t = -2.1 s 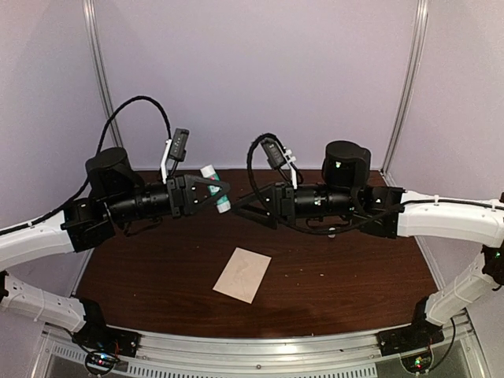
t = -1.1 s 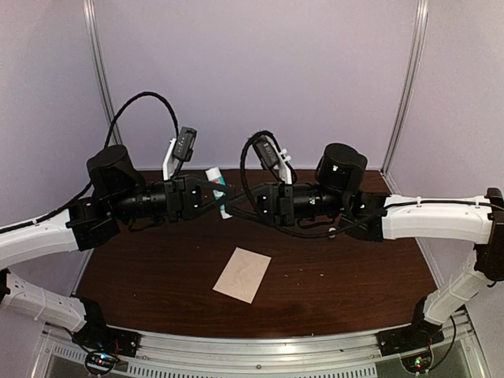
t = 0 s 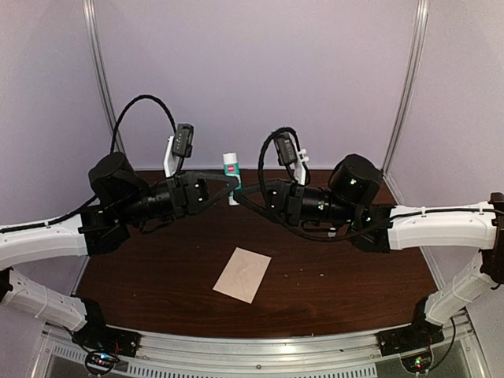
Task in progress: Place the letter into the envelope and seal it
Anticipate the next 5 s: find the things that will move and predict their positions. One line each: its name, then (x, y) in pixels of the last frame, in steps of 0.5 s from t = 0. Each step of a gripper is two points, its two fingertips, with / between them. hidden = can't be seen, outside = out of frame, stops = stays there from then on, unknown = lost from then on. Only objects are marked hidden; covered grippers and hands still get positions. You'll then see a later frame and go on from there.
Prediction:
green and white glue stick: (232, 179) (235, 181) (228, 186) (225, 200) (228, 211) (229, 215) (242, 226) (255, 237) (265, 237) (269, 238) (270, 240)
small white glue cap: (332, 232) (332, 232) (332, 232) (332, 232) (332, 232) hidden hidden (311, 210) (291, 213) (285, 215) (282, 220)
robot's left gripper: (239, 182)/(238, 182) (241, 183)/(240, 184) (233, 189)/(235, 188) (226, 204)/(229, 204) (229, 213)/(233, 213) (230, 217)/(234, 217) (232, 220)/(236, 220) (257, 239)/(260, 241) (267, 240)/(269, 242) (270, 240)/(273, 243) (272, 242)/(274, 245)
robot's right gripper: (234, 194)/(234, 193) (236, 196)/(236, 194) (278, 183)/(291, 183) (323, 217)/(343, 217) (329, 237)/(344, 236) (328, 231)/(337, 230) (329, 230)/(334, 230) (309, 208)/(313, 208) (292, 211)/(291, 211) (286, 213)/(284, 214) (283, 217)/(282, 218)

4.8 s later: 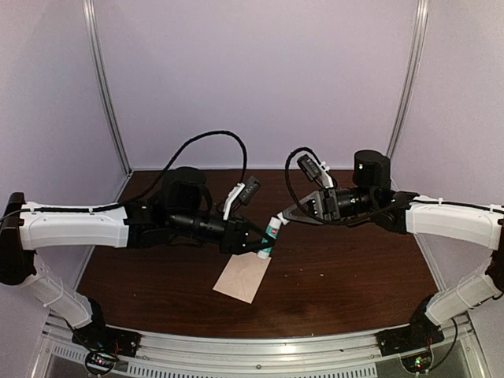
green and white glue stick: (269, 238) (270, 243) (270, 250) (267, 265) (262, 275) (260, 278) (260, 268) (266, 243) (267, 234) (271, 228) (279, 221)
small white glue cap: (283, 218) (280, 223) (278, 231) (276, 247) (271, 259) (268, 263) (268, 251) (272, 225) (271, 215) (275, 210) (282, 204)
robot's left gripper: (271, 241)/(274, 243) (272, 245)/(274, 247) (271, 251)/(273, 253) (268, 263)/(271, 265) (264, 272)/(267, 275) (261, 273)/(264, 276) (259, 275)/(262, 279) (267, 242)/(270, 245) (268, 237)/(271, 240) (269, 235)/(272, 238) (255, 224)/(266, 230)
robot's right gripper: (283, 216)/(282, 217) (281, 221)/(280, 221) (279, 228)/(279, 228) (276, 246)/(275, 245) (270, 261)/(270, 260) (266, 263)/(266, 262) (263, 264)/(264, 263) (270, 241)/(275, 238) (271, 221)/(278, 218) (266, 222)/(269, 221) (275, 212)/(280, 210)

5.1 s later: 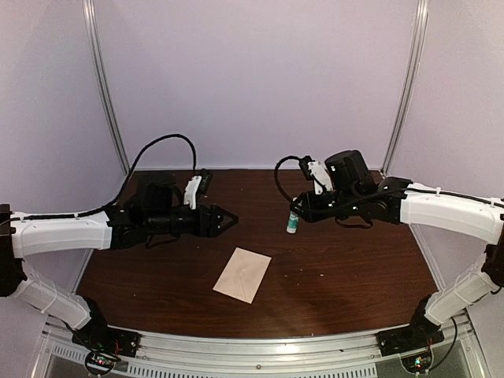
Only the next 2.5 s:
green and white glue stick: (294, 215) (322, 205) hidden (324, 212) stops
small white glue cap: (296, 200) hidden hidden hidden hidden (325, 203)
robot's left gripper: (222, 218)/(237, 219) (156, 218)/(173, 213) (152, 222)/(168, 217) (149, 223)/(166, 217) (141, 220)/(161, 214) (97, 215)/(117, 208)
robot's right gripper: (293, 207)/(298, 206) (328, 197)/(334, 197) (324, 201)/(329, 200) (318, 202)/(332, 200) (316, 195)/(343, 193) (381, 187)/(406, 194)

